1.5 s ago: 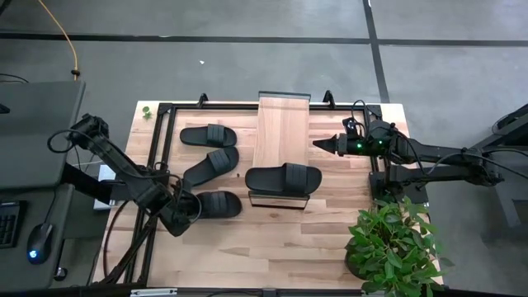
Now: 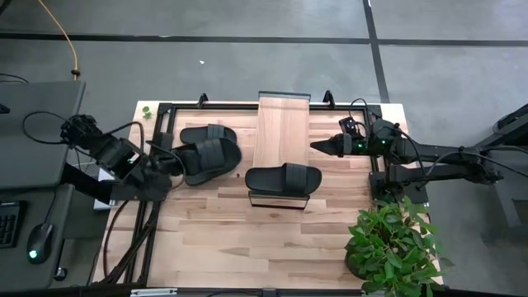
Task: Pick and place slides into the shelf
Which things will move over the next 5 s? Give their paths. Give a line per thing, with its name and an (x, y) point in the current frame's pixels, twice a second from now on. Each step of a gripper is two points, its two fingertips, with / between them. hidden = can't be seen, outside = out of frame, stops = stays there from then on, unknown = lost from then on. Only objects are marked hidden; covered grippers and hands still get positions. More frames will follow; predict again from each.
black slide sandal: (204, 161) (217, 154) (230, 146) (236, 143) (237, 143) (236, 143) (241, 141) (250, 136) (262, 131) (281, 125) (294, 125)
robot's left gripper: (204, 154)/(204, 154) (225, 141)/(225, 141) (236, 142)/(236, 142) (239, 143)/(239, 143) (238, 142)/(239, 143) (238, 143)/(239, 143) (225, 136)/(228, 139) (197, 116)/(199, 124) stops
robot's right gripper: (311, 144)/(309, 145) (300, 143)/(298, 145) (281, 142)/(280, 143) (274, 145)/(274, 146) (272, 145)/(272, 145) (272, 144)/(272, 144) (272, 137)/(272, 137) (282, 131)/(282, 131) (300, 137)/(300, 137) (316, 131)/(316, 131) (328, 129)/(328, 129)

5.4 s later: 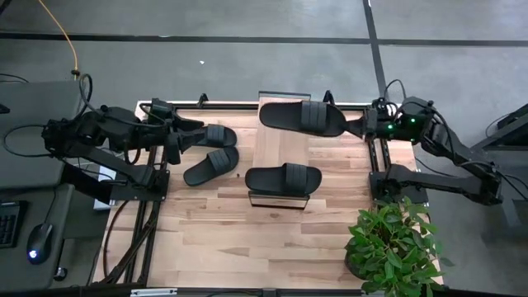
black slide sandal: (303, 118) (307, 122) (297, 131) (289, 140) (285, 136) (285, 148) (285, 148) (286, 152) stops
robot's right gripper: (338, 125)/(338, 125) (343, 131)/(343, 132) (328, 142)/(328, 142) (320, 146)/(320, 146) (317, 145)/(317, 145) (316, 151)/(316, 151) (316, 155)/(316, 155) (317, 156)/(317, 156) stops

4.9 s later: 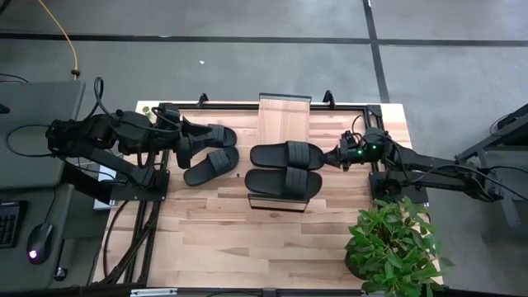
robot's left gripper: (212, 129)/(216, 138) (212, 130)/(216, 139) (210, 129)/(214, 138) (208, 131)/(213, 140) (197, 138)/(204, 147) (193, 140)/(202, 147) (195, 154)/(205, 157) (207, 172)/(217, 171) (204, 177)/(213, 174) (209, 164)/(218, 160) (210, 162)/(219, 159)
robot's right gripper: (318, 157)/(318, 160) (318, 159)/(319, 163) (318, 155)/(319, 159) (319, 153)/(321, 158) (321, 143)/(323, 148) (331, 114)/(328, 118) (338, 112)/(332, 115) (336, 118)/(330, 120) (335, 121)/(329, 123) (336, 117)/(330, 121) (337, 116)/(330, 119)

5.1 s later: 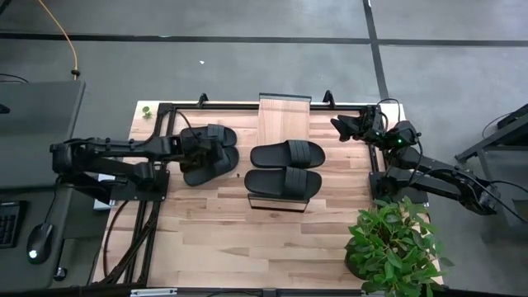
black slide sandal: (212, 166) (212, 166) (215, 165) (218, 164) (216, 147) (211, 119) (206, 91) (221, 68) (249, 50) (253, 48) (257, 49)
robot's left gripper: (210, 163)/(219, 160) (213, 160)/(222, 157) (223, 161)/(231, 158) (228, 160)/(229, 159) (225, 159)/(226, 159) (215, 140)/(215, 140) (204, 93)/(204, 93) (220, 56)/(220, 55) (243, 41)/(243, 40) (247, 38)/(247, 38) (248, 39)/(248, 38)
robot's right gripper: (337, 116)/(330, 119) (337, 116)/(330, 119) (337, 116)/(330, 119) (337, 116)/(330, 119) (337, 116)/(330, 119) (336, 117)/(330, 119) (327, 109)/(325, 108) (300, 107)/(300, 104) (275, 104)/(278, 100) (260, 96)/(267, 90) (252, 96)/(262, 87)

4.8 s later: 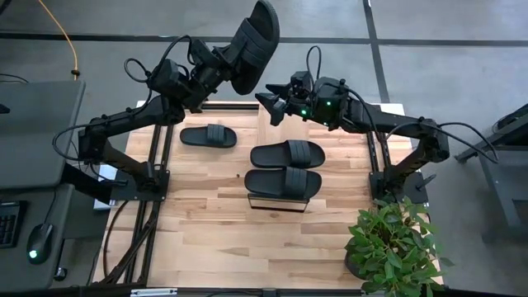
black slide sandal: (256, 47) (260, 51) (264, 55) (267, 58) (266, 57) (265, 56) (268, 58) (282, 47) (292, 48) (291, 73) (288, 102)
robot's left gripper: (247, 38)/(246, 38) (249, 39)/(249, 39) (250, 41)/(250, 40) (261, 50)/(261, 49) (259, 47)/(259, 47) (259, 48)/(256, 45) (262, 59)/(252, 57) (264, 82)/(252, 86) (260, 109)/(247, 113) (250, 129)/(238, 134) (245, 109)/(235, 112)
robot's right gripper: (255, 95)/(265, 87) (247, 95)/(257, 87) (242, 96)/(252, 88) (244, 95)/(250, 89) (245, 95)/(249, 91) (246, 92)/(247, 91) (257, 94)/(258, 93) (269, 90)/(270, 89) (288, 90)/(288, 90) (302, 123)/(302, 124) (311, 150)/(311, 150)

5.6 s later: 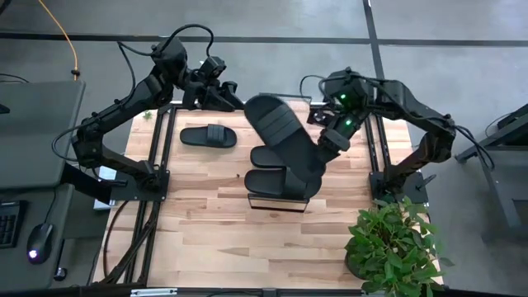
black slide sandal: (285, 138) (278, 146) (271, 149) (269, 147) (269, 146) (268, 147) (270, 147) (274, 148) (278, 138) (282, 121) (286, 112)
robot's left gripper: (244, 108)/(236, 110) (245, 119)/(236, 120) (247, 122)/(238, 123) (252, 127)/(244, 128) (250, 127)/(249, 127) (249, 128)/(248, 129) (250, 136)/(249, 137) (255, 131)/(255, 132) (263, 124)/(263, 124) (261, 114)/(262, 113) (267, 109)/(268, 108)
robot's right gripper: (311, 170)/(310, 170) (305, 176)/(305, 176) (299, 178)/(299, 178) (295, 177)/(295, 177) (292, 177)/(292, 176) (287, 172)/(287, 170) (278, 136)/(279, 134) (275, 105)/(275, 102) (272, 108)/(273, 105) (270, 111)/(272, 106) (270, 104)/(271, 100)

